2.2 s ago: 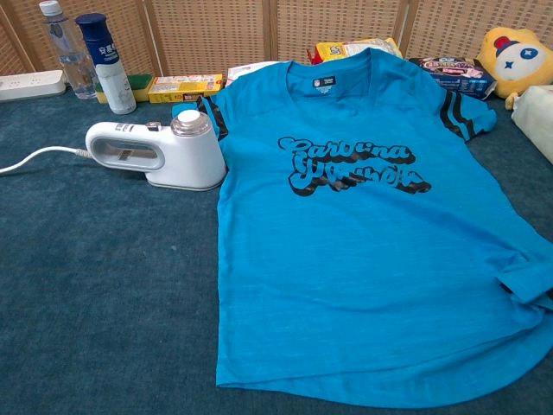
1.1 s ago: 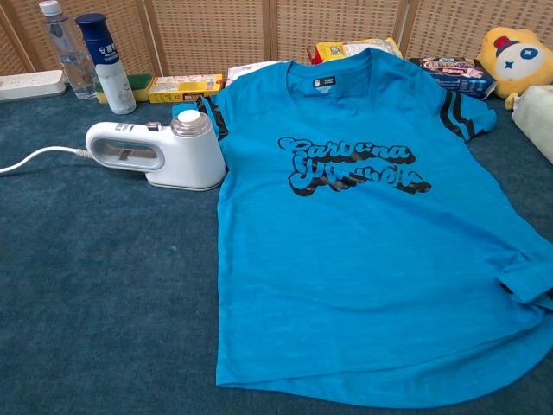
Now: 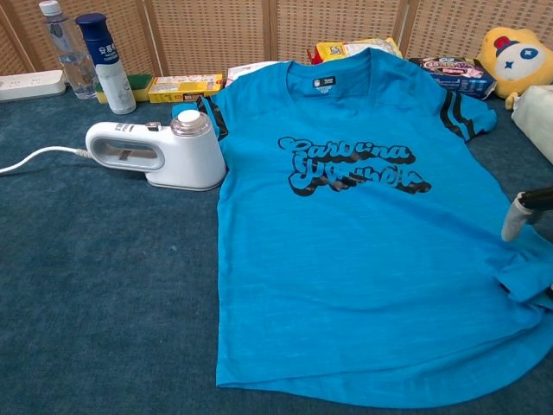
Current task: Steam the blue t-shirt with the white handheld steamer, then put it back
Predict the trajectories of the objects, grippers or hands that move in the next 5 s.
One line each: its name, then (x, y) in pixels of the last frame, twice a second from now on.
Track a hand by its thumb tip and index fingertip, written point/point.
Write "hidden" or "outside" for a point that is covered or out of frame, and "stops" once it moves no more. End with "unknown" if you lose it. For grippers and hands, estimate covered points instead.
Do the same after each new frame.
left robot hand: outside outside outside outside outside (54, 150)/(92, 70) (102, 154)/(139, 82) (132, 154)/(165, 85) (151, 152)/(177, 99) (153, 155)/(170, 124) (148, 152)/(164, 121)
right robot hand: (551, 288)/(506, 237) (548, 297)/(510, 259) (551, 294)/(529, 269) (551, 287)/(537, 266) (551, 280)/(544, 261) (551, 274)/(550, 255) (551, 267)/(551, 249) (551, 262)/(551, 243) (551, 259)/(551, 239) outside outside

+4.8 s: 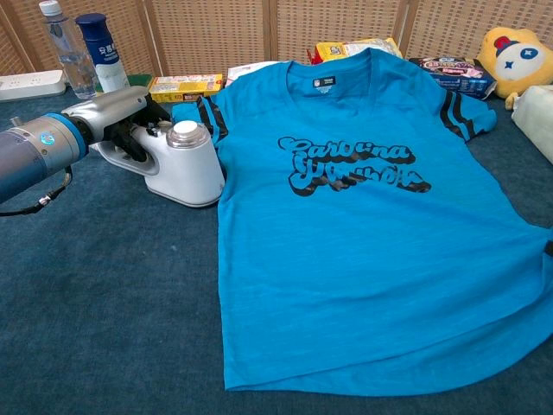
white handheld steamer: (165, 160) (170, 140) (196, 132) (273, 168) (320, 202) (342, 234) (329, 247) (305, 218) (278, 184) (268, 167) (310, 187)
left robot hand: (149, 159)/(166, 129) (149, 141)/(165, 107) (172, 130)/(192, 94) (249, 159)/(269, 127) (294, 188)/(318, 158) (313, 217)/(340, 187) (299, 228)/(328, 200) (279, 205)/(304, 176) (256, 177)/(274, 147) (247, 163)/(261, 133) (286, 180)/(304, 148)

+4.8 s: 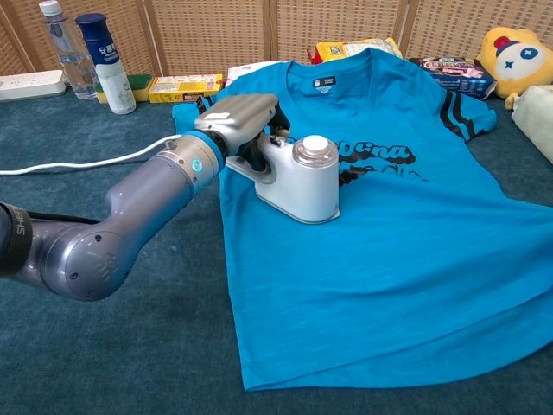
white handheld steamer: (289, 172) (343, 209) (311, 186) (277, 160) (283, 161) (322, 201) (313, 233) (289, 256) (288, 260) (313, 253) (303, 261)
left robot hand: (266, 168)/(283, 137) (316, 199)/(337, 166) (287, 177)/(305, 145) (255, 154)/(270, 122) (260, 156)/(275, 124) (297, 190)/(316, 159) (284, 218)/(309, 188) (258, 239)/(287, 209) (256, 244)/(284, 214) (283, 238)/(308, 207) (272, 244)/(300, 215)

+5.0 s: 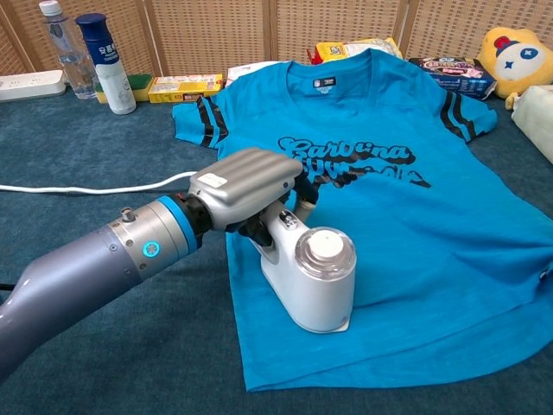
white handheld steamer: (303, 261) (226, 196) (151, 159) (146, 153) (158, 155) stops
left robot hand: (272, 244)/(300, 215) (193, 187)/(219, 150) (125, 154)/(144, 119) (124, 151)/(138, 118) (138, 153)/(151, 123) (138, 157)/(156, 120) (140, 155)/(167, 97) (139, 155)/(167, 90) (137, 157)/(158, 90) (115, 170)/(138, 89) (22, 164)/(50, 77)
right robot hand: outside (551, 262)/(551, 239) outside (551, 259)/(531, 203) (551, 254)/(538, 183) (551, 249)/(538, 171) (551, 247)/(539, 167) (551, 245)/(539, 164) (551, 243)/(539, 161) outside outside

